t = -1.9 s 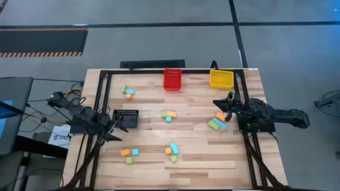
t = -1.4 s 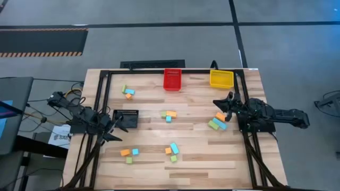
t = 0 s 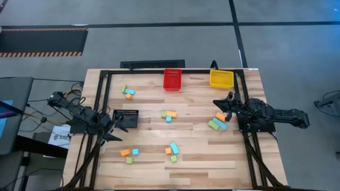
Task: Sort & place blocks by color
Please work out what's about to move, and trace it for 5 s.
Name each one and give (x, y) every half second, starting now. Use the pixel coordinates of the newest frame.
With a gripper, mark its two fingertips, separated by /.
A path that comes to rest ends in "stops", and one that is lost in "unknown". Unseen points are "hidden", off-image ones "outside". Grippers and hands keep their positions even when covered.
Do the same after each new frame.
orange rectangular block: (221, 117) (221, 117) (221, 117) (221, 117) hidden hidden hidden hidden (207, 91) (212, 75) hidden
robot's left gripper: (128, 133)/(122, 140) (129, 114)/(127, 121) (127, 101)/(127, 108) (134, 101)/(135, 108) (146, 96)/(150, 104) (148, 98)/(151, 105) (148, 98)/(151, 105) (148, 98)/(151, 106) (146, 92)/(150, 99) stops
robot's right gripper: (213, 101)/(213, 100) (213, 101)/(213, 100) (213, 102)/(213, 101) (210, 104)/(212, 101) (219, 112)/(223, 107) (220, 118)/(224, 112) (220, 120)/(223, 115) (210, 110)/(212, 107) (205, 91)/(207, 89) (214, 76)/(217, 74) (217, 79)/(223, 75)

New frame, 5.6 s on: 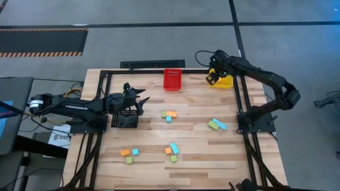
robot's left gripper: (146, 90)/(150, 97) (146, 92)/(149, 99) (146, 92)/(149, 99) (149, 99)/(151, 106) (151, 106)/(152, 114) (152, 109)/(153, 117) (160, 114)/(160, 122) (165, 112)/(165, 120) (164, 106)/(164, 116) (165, 107)/(165, 118) (167, 110)/(167, 120)
robot's right gripper: (211, 77)/(217, 72) (193, 94)/(197, 87) (184, 110)/(185, 102) (181, 119)/(182, 110) (173, 128)/(173, 119) (171, 130)/(171, 121) (180, 124)/(182, 115) (179, 124)/(181, 116) (179, 124)/(181, 116) (178, 124)/(180, 115) (177, 121)/(179, 113)

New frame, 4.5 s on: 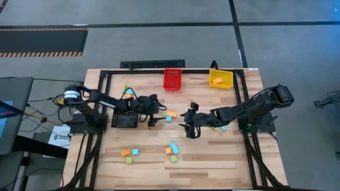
green cube: (164, 115) (164, 115) (161, 114) (152, 112) (143, 113) (133, 118) hidden hidden hidden (128, 118) (128, 118)
robot's left gripper: (165, 107)/(165, 118) (167, 110)/(167, 120) (165, 111)/(165, 120) (164, 109)/(164, 113) (141, 109)/(143, 113) (130, 119)/(132, 122) (121, 120)/(124, 122) (121, 113)/(128, 120) (140, 93)/(146, 101) (150, 92)/(153, 99) (141, 85)/(147, 89)
robot's right gripper: (178, 124)/(180, 115) (177, 121)/(179, 113) (177, 122)/(179, 113) (177, 122)/(179, 113) (174, 120)/(175, 111) (173, 114)/(173, 105) (173, 109)/(174, 100) (175, 111)/(175, 102) (176, 97)/(177, 89) (175, 80)/(177, 73) (183, 87)/(187, 83)

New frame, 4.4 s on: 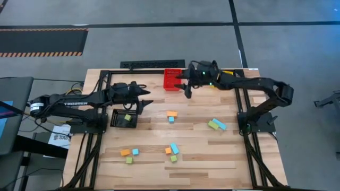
blue rectangular block: hidden hidden hidden hidden (130, 92) (130, 92) (130, 92) (130, 92) (134, 90) (158, 85) (171, 83)
robot's left gripper: (151, 93)/(153, 100) (143, 87)/(149, 91) (137, 86)/(141, 91) (142, 95)/(143, 103) (134, 89)/(138, 96) (133, 86)/(134, 93) (131, 89)/(131, 96) (131, 91)/(131, 97) (136, 89)/(136, 92) (163, 80)/(165, 81) (171, 79)/(173, 79)
robot's right gripper: (174, 84)/(175, 77) (184, 84)/(188, 79) (179, 103)/(183, 98) (184, 116)/(187, 109) (192, 116)/(194, 108) (194, 114)/(196, 106) (194, 113)/(195, 105) (194, 113)/(195, 105) (196, 114)/(197, 106) (202, 100)/(206, 92) (201, 94)/(206, 87)

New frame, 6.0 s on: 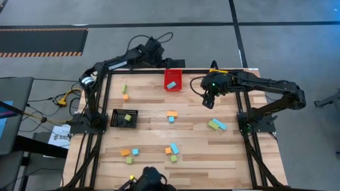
green rectangular block: (214, 125) (214, 125) (214, 125) (214, 125) hidden hidden hidden hidden (170, 110) (141, 110) (128, 115)
robot's left gripper: (165, 66)/(173, 66) (152, 59)/(158, 65) (148, 85)/(152, 92) (143, 98)/(144, 106) (146, 98)/(147, 106) (145, 94)/(147, 101) (144, 91)/(147, 98) (144, 91)/(147, 98) (135, 95)/(140, 99) (128, 86)/(134, 90) (128, 80)/(133, 85)
robot's right gripper: (201, 96)/(204, 89) (192, 95)/(194, 87) (192, 105)/(193, 97) (204, 113)/(211, 108) (210, 123)/(215, 117) (211, 126)/(215, 120) (210, 129)/(214, 122) (202, 124)/(204, 121) (169, 107)/(170, 104) (137, 112)/(138, 109) (126, 117)/(127, 114)

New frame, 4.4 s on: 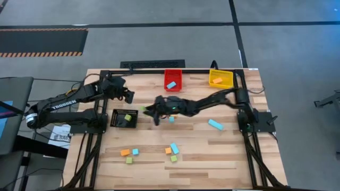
green rectangular block: (143, 109) (130, 114) (126, 120) (121, 124) stops
robot's left gripper: (128, 89)/(134, 92) (128, 80)/(134, 85) (127, 81)/(133, 86) (126, 81)/(132, 87) (123, 87)/(129, 91) (121, 93)/(128, 94) (124, 97)/(131, 95) (124, 97)/(132, 96) (124, 96)/(129, 96) (125, 98)/(129, 99) (155, 83)/(156, 83)
robot's right gripper: (142, 112)/(143, 109) (126, 115)/(127, 112) (126, 118)/(128, 114) (134, 121)/(136, 115) (173, 114)/(175, 105) (195, 113)/(198, 104) (201, 110)/(203, 101) (201, 108)/(203, 99) (198, 108)/(200, 100) (197, 111)/(200, 103) (194, 104)/(198, 96)

